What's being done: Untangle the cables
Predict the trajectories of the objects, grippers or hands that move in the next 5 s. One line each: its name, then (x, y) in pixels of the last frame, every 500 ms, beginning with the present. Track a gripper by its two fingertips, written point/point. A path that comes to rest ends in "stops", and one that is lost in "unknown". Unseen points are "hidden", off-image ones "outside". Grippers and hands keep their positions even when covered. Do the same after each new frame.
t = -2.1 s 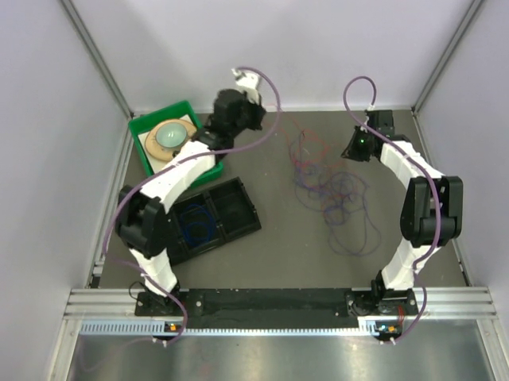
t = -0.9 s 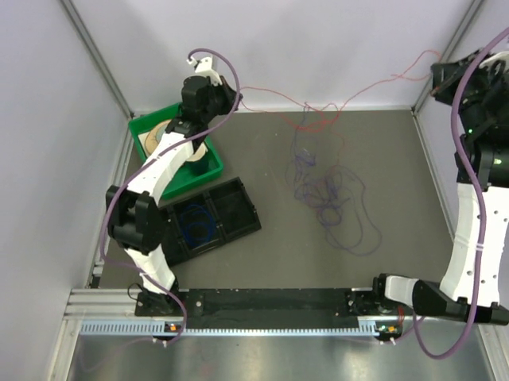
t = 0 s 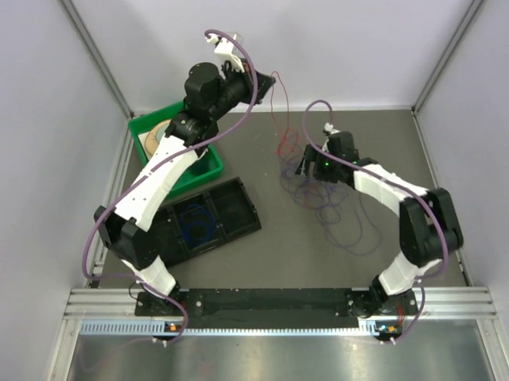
red cable: (283, 125) (281, 120) (287, 108) (298, 118) (267, 103) (243, 80) (248, 84) (247, 85) (249, 85) (247, 85) (245, 78)
thin orange-red cable: (309, 175) (312, 171) (333, 156) (362, 153) (335, 160) (318, 162) (309, 155) (307, 155) stops
purple cable: (327, 197) (330, 196) (347, 189) (367, 180) (361, 198) (357, 199) stops
robot's left gripper: (273, 78)/(273, 78) (269, 80)/(269, 80) (240, 76)/(240, 76) (247, 107)/(247, 107) (205, 40)/(205, 40) (208, 24)/(208, 24) (217, 34)/(217, 34) (218, 34)/(218, 34) (218, 35)/(218, 35) (222, 42)/(222, 42) (213, 21)/(213, 21)
robot's right gripper: (296, 173)/(316, 177) (294, 168)/(294, 168) (364, 130)/(364, 130) (392, 124)/(392, 124) (375, 201)/(375, 201) (377, 191)/(378, 193) (322, 159)/(348, 156) (320, 170)/(341, 158) (328, 153)/(328, 153) (337, 119)/(342, 118) (322, 163)/(344, 152)

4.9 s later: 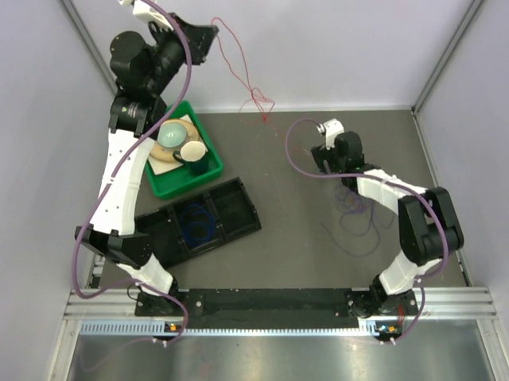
red cable: (245, 79) (245, 75) (244, 91) (264, 117) (269, 143) (267, 151) stops
thin orange-red cable: (306, 151) (306, 151) (309, 137) (324, 129) (311, 149) (295, 161) (284, 162) stops
robot's left gripper: (215, 27)/(215, 27) (213, 22)/(213, 22) (217, 39)/(217, 39) (235, 75)/(235, 75) (246, 101)/(246, 101) (267, 143)/(267, 143) (258, 150)/(271, 149) (260, 154)/(280, 163) (251, 150)/(270, 155) (255, 152)/(262, 154) (248, 146)/(264, 149)
robot's right gripper: (322, 162)/(345, 152) (324, 158)/(334, 152) (333, 134)/(333, 134) (355, 45)/(355, 45) (315, 97)/(315, 97) (281, 152)/(288, 154) (304, 138)/(317, 142) (315, 161)/(328, 164) (316, 164)/(329, 167) stops

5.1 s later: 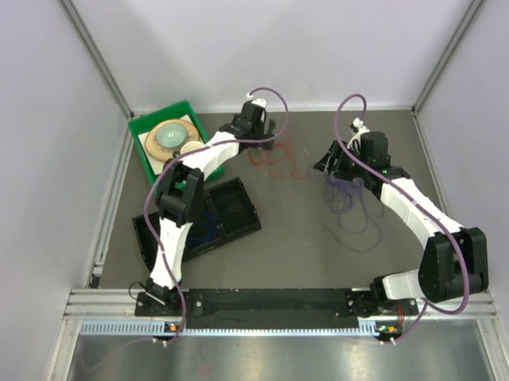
red cable: (268, 152) (268, 152) (268, 153) (267, 140) (268, 96) (289, 156) (289, 158) (292, 156) (290, 156) (282, 153) (263, 143)
thin orange-red cable: (284, 162) (284, 162) (285, 162) (289, 158) (288, 148) (296, 155) (296, 155) (296, 155) (295, 154) (288, 151) (273, 152)
robot's left gripper: (245, 140)/(268, 144) (248, 146)/(270, 148) (255, 148)/(263, 149) (255, 144)/(255, 144) (256, 98)/(256, 98) (260, 149)/(282, 153) (269, 140)/(292, 149) (281, 149)/(302, 161) (279, 148)/(299, 158) (279, 151)/(285, 152) (269, 151)/(269, 151)

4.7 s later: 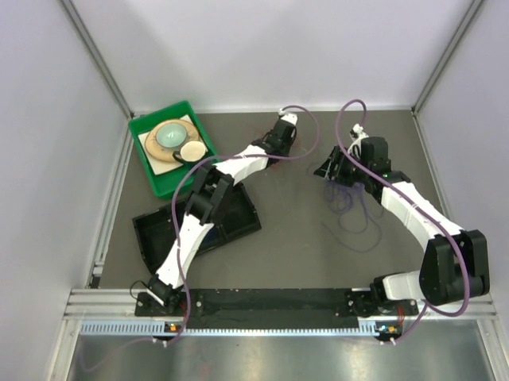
red cable: (278, 151) (255, 138) (209, 129) (167, 139) (140, 153) (128, 161) (127, 165) (137, 186) (148, 210) (144, 204) (131, 184)
thin orange-red cable: (283, 149) (267, 154) (261, 154) stops
robot's left gripper: (280, 151)/(280, 151) (262, 125)/(262, 125) (204, 68)/(204, 68) (154, 85)/(154, 85) (116, 118)/(116, 118) (127, 129)/(127, 129) (106, 112)/(106, 112) (133, 129)/(133, 129) (145, 158)/(145, 158) (128, 161)/(128, 161) (115, 144)/(115, 144)
robot's right gripper: (315, 173)/(327, 176) (324, 165)/(336, 168) (309, 170)/(322, 173) (294, 177)/(305, 181) (288, 182)/(298, 185) (286, 181)/(296, 184) (285, 180)/(295, 184) stops

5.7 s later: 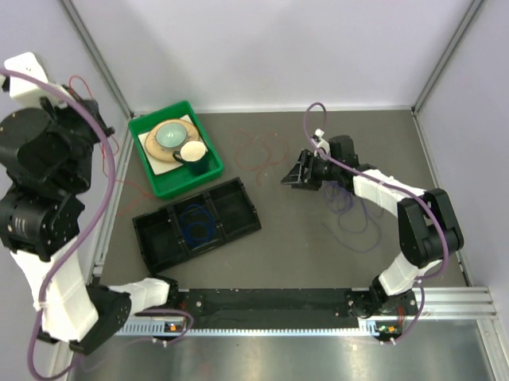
red cable: (114, 157) (128, 138) (118, 160) (125, 155) (132, 166) (133, 174) (142, 196) (147, 212) (154, 225) (158, 229) (158, 228)
robot's left gripper: (94, 99)/(94, 99) (101, 66)/(101, 66) (82, 91)/(82, 91) (109, 104)/(109, 104) (119, 113)/(119, 113) (114, 121)/(114, 121) (127, 139)/(127, 139) (131, 160)/(131, 160) (141, 179)/(141, 179) (153, 198)/(153, 198) (149, 204)/(149, 204)

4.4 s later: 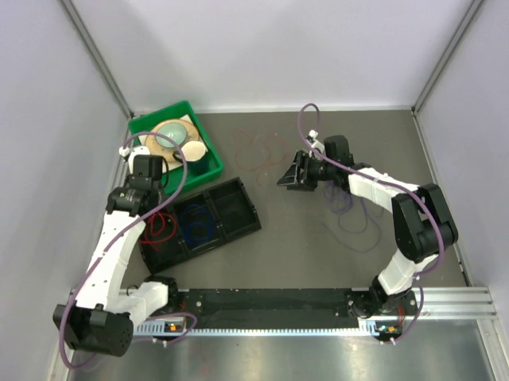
robot's left gripper: (152, 198)/(152, 198) (150, 204)/(150, 204) (135, 202)/(135, 202) (141, 206)/(157, 201) (150, 201)/(169, 195) (170, 210)/(181, 208) (161, 211)/(169, 210) (165, 210)/(173, 209) (166, 213)/(168, 213) (162, 218)/(162, 218) (157, 215)/(167, 214)
robot's right gripper: (277, 184)/(286, 187) (277, 184)/(286, 188) (277, 185)/(286, 188) (277, 185)/(286, 189) (276, 186)/(285, 190) (274, 188)/(283, 192) (274, 189)/(283, 192) (274, 189)/(283, 192) (274, 189)/(283, 192) (274, 188)/(283, 191) (267, 163)/(282, 165)

